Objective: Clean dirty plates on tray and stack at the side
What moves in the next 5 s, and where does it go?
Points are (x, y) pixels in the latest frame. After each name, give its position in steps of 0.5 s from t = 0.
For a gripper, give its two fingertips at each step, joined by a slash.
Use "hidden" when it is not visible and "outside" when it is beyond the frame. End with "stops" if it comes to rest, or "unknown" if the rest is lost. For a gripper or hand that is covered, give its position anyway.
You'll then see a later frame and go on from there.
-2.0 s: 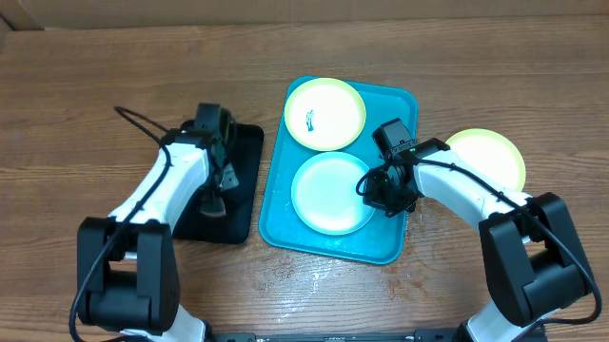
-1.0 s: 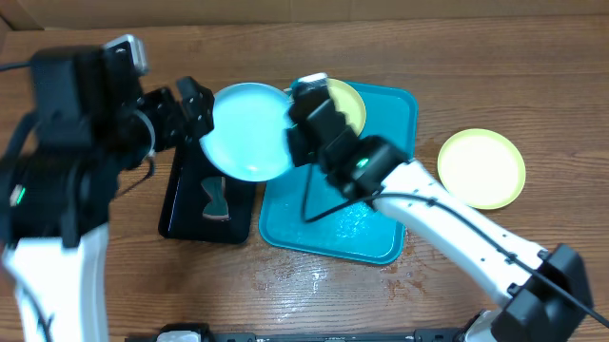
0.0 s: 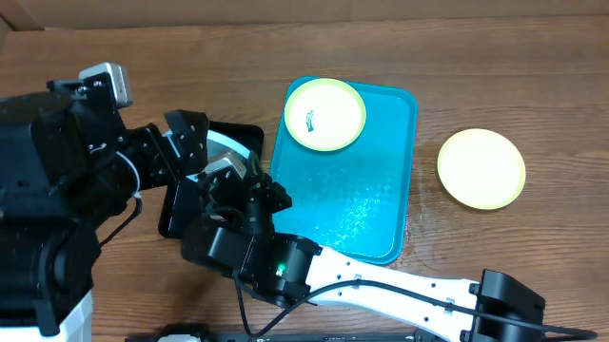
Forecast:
light blue plate: (215, 158) (213, 150) (239, 125) (335, 105) (467, 116) (490, 130) (486, 143) (483, 158) (481, 169) stops
robot's left gripper: (145, 136)/(204, 119) (88, 137)/(158, 115) (36, 192)/(114, 158) stops
robot's right gripper: (258, 157)/(258, 157) (260, 157)/(260, 157) (264, 148)/(265, 148) (471, 104)/(475, 107) (519, 167)/(521, 172) (490, 114)/(501, 122) (483, 141)/(485, 142) (469, 187)/(473, 190) (408, 196)/(420, 199) (407, 213)/(408, 214) (415, 191)/(417, 191)

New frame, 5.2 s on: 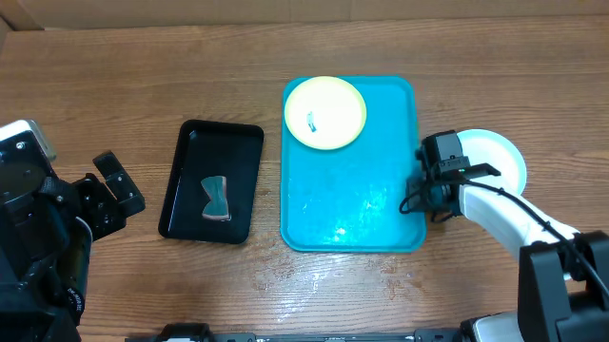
yellow plate: (325, 112) (334, 119) (334, 119) (334, 119) (334, 119) (313, 121) (304, 120) (304, 120) (304, 120) (304, 120) (317, 134)
teal tray: (351, 164) (353, 172) (353, 173) (353, 173) (353, 173) (335, 174) (331, 170) stops
robot's right gripper: (420, 202)/(424, 202) (380, 166)/(407, 163) (405, 126)/(432, 129) (420, 111)/(442, 115) (416, 125)/(422, 126) (400, 124)/(402, 125) (390, 115)/(391, 115) (384, 117)/(407, 121) (344, 132)/(369, 130) (337, 117)/(359, 114) (356, 128)/(356, 128)

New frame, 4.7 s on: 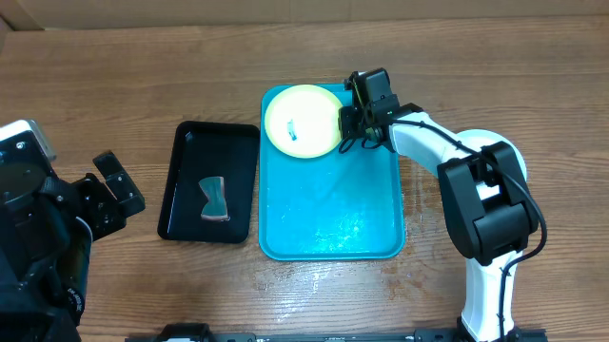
yellow plate: (305, 121) (324, 143) (336, 181) (336, 181) (336, 181) (336, 181) (336, 181) (336, 181) (332, 181) stops
green sponge: (213, 198) (213, 198) (213, 198) (213, 198) (212, 183) (210, 168) (211, 167) (216, 185) (255, 141) (312, 176) (327, 185)
robot's left gripper: (34, 192)/(112, 158) (42, 194)/(119, 161) (99, 186)/(164, 165) (177, 177)/(213, 165) (212, 196)/(221, 193) (214, 188)/(214, 188) (208, 153)/(208, 152) (217, 188)/(217, 188) (268, 129)/(268, 129) (325, 168)/(325, 168) (299, 180)/(299, 180)
robot's right gripper: (345, 121)/(351, 120) (370, 141)/(371, 141) (370, 182)/(382, 184) (374, 163)/(403, 165) (377, 182)/(404, 184) (389, 163)/(419, 171) (377, 165)/(403, 170) (369, 184)/(391, 187) (368, 183)/(371, 183) stops

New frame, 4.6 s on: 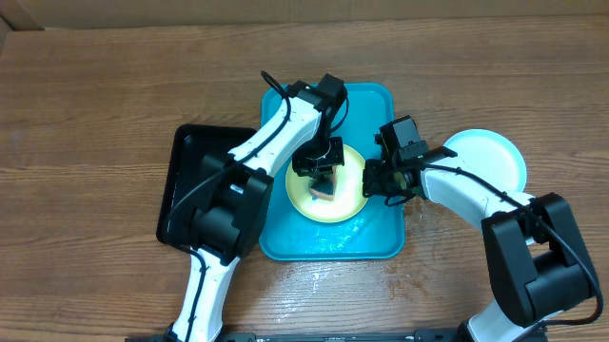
yellow plate: (327, 181) (328, 181) (328, 181) (328, 181) (326, 181) (326, 181) (324, 178) (304, 165) (242, 160) (192, 156) (194, 157)
green sponge: (324, 183) (328, 185) (333, 187) (323, 195) (293, 173) (220, 159) (215, 200) (217, 196) hidden hidden hidden
robot's left gripper: (324, 177)/(325, 177) (295, 178)/(295, 178) (342, 182)/(342, 182) (312, 188)/(312, 188) (284, 164)/(284, 164) (205, 145)/(205, 145) (209, 197)/(216, 194) (147, 155)/(195, 127) (100, 175)/(161, 146) (98, 181)/(159, 153) (98, 182)/(159, 153)
robot's right gripper: (369, 183)/(370, 183) (370, 184)/(370, 184) (370, 184)/(370, 184) (371, 184)/(371, 184) (369, 183)/(370, 183) (370, 184)/(370, 184) (372, 188)/(372, 188) (343, 146)/(343, 146) (263, 141)/(263, 141) (245, 150)/(245, 150) (250, 155)/(250, 155)

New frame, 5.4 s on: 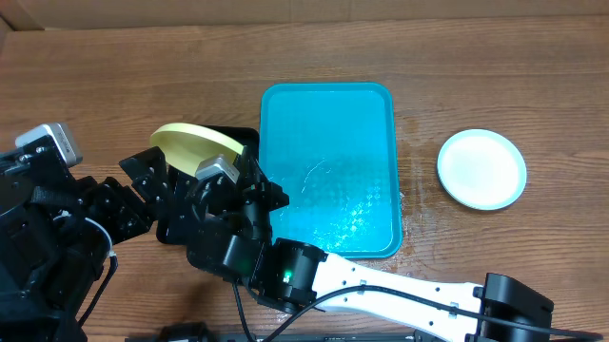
yellow plate: (197, 152) (234, 138) (369, 115) (497, 140) (481, 168) stops
robot's left gripper: (98, 181)/(159, 153) (98, 182)/(159, 153) (98, 182)/(159, 153) (98, 182)/(159, 153) (98, 182)/(159, 153) (98, 182)/(159, 153) (120, 192)/(180, 168) (170, 185)/(214, 169) (107, 231)/(172, 203) (87, 249)/(150, 214) (88, 250)/(150, 214)
robot's right gripper: (252, 153)/(252, 152) (284, 140)/(285, 140) (457, 102)/(458, 102) (524, 188)/(524, 189) (483, 164)/(495, 177) (378, 175)/(397, 176) (374, 176)/(394, 178) (377, 174)/(398, 176) (392, 160)/(430, 156) (407, 172)/(454, 160) (441, 182)/(492, 174)

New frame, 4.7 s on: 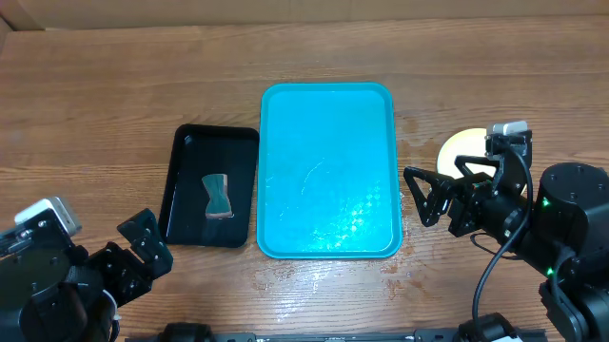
robot's left gripper: (88, 250)/(150, 214) (88, 250)/(150, 214) (88, 250)/(150, 214) (88, 250)/(150, 214) (88, 250)/(150, 214) (118, 164)/(175, 146) (154, 201)/(205, 196) (174, 202)/(222, 199) stops
robot's right gripper: (407, 172)/(454, 160) (460, 185)/(511, 183) (435, 197)/(480, 190) (425, 200)/(468, 189) stops

